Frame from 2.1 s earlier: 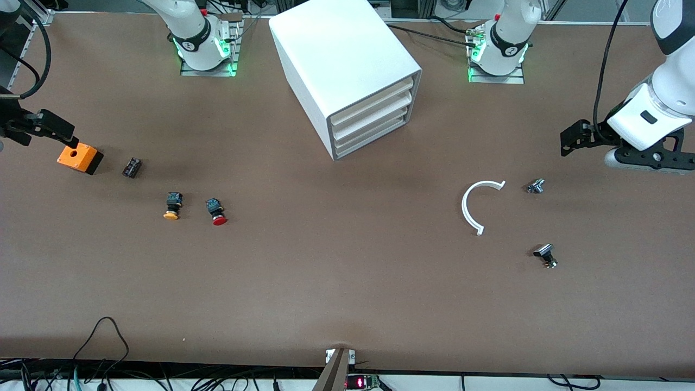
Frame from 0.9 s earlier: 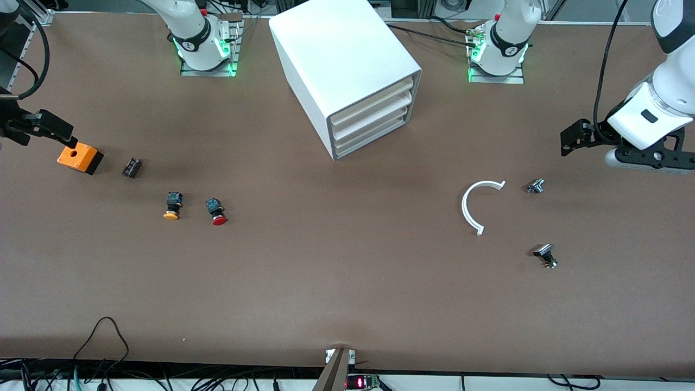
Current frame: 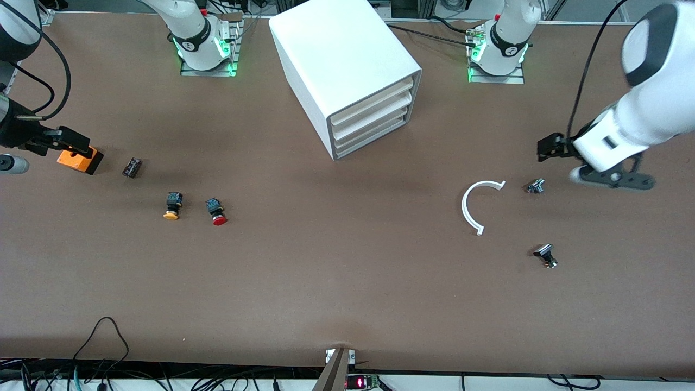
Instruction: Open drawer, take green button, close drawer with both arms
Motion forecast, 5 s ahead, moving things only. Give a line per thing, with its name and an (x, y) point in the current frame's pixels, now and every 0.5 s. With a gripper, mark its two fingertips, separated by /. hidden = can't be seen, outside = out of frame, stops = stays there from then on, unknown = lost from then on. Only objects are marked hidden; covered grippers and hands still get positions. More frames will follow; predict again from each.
white bottom drawer: (357, 111) (357, 111) (357, 111) (357, 111) (357, 111) (365, 122) (382, 146) stops
robot's left gripper: (540, 158)/(580, 164) (458, 157)/(486, 164) (399, 131)/(419, 140) (387, 117)/(406, 127) (382, 117)/(396, 124) (391, 133)/(399, 137) (411, 163)/(418, 166) (411, 170)/(430, 179) (459, 200)/(483, 209) (544, 179)/(575, 192) (594, 162)/(636, 174)
robot's right gripper: (47, 152)/(89, 155) (56, 152)/(98, 154) (69, 154)/(111, 154) (98, 172)/(138, 170) (111, 177)/(149, 175) (128, 177)/(163, 175) (167, 201)/(203, 194) (243, 210)/(277, 194) (338, 196)/(359, 168) (367, 174)/(375, 144) (366, 177)/(367, 149)

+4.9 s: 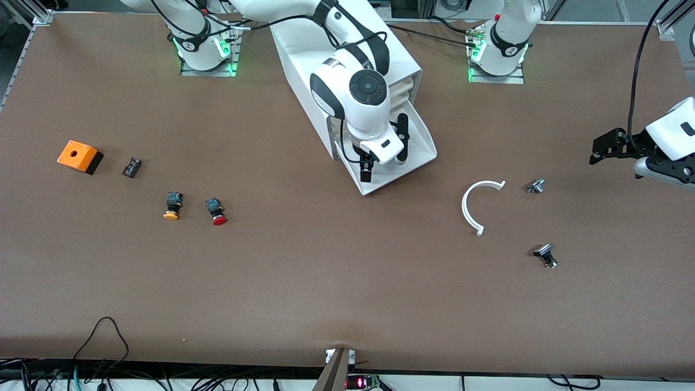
green push button: hidden (389, 152) (389, 152) (389, 152) (389, 152) (389, 156) (387, 169) (312, 220) (253, 241) (262, 223) (264, 219)
robot's left gripper: (592, 162)/(633, 175) (595, 163)/(640, 172) (588, 159)/(632, 159) (585, 158)/(629, 157) (586, 158)/(629, 157) (585, 159)/(629, 158) (582, 159)/(625, 159) (570, 162)/(612, 162) (527, 176)/(562, 178) (463, 209)/(492, 204) (422, 204)/(448, 196)
robot's right gripper: (365, 177)/(367, 149) (378, 171)/(376, 143) (380, 172)/(378, 146) (382, 168)/(379, 143) (381, 165)/(380, 151) (381, 167)/(380, 156) (373, 179)/(376, 167) (288, 224)/(299, 213) (231, 234)/(245, 230) (255, 213)/(268, 212) (247, 213)/(273, 214)

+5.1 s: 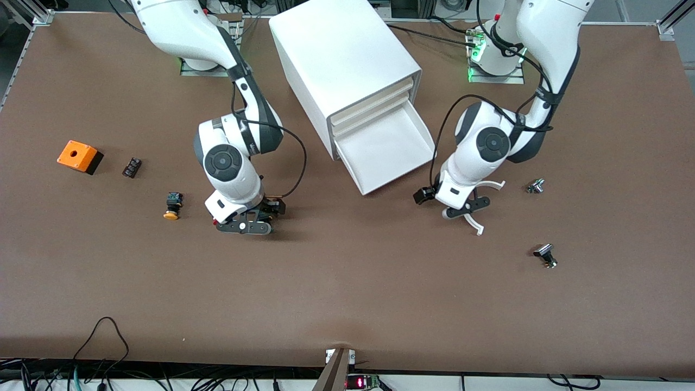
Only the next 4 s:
white bottom drawer: (383, 147) (374, 134) (357, 111) stops
robot's left gripper: (419, 202)/(445, 194) (387, 167)/(413, 163) (374, 146)/(400, 145) (374, 143)/(401, 143) (433, 195)/(460, 186) (491, 182)/(523, 173) (552, 149)/(594, 144) (557, 142)/(600, 136) (567, 143)/(610, 137)
robot's right gripper: (245, 213)/(274, 214) (222, 211)/(255, 215) (138, 199)/(172, 210) (63, 181)/(98, 197) (20, 150)/(62, 158) (55, 142)/(96, 146) (55, 134)/(96, 136) stops

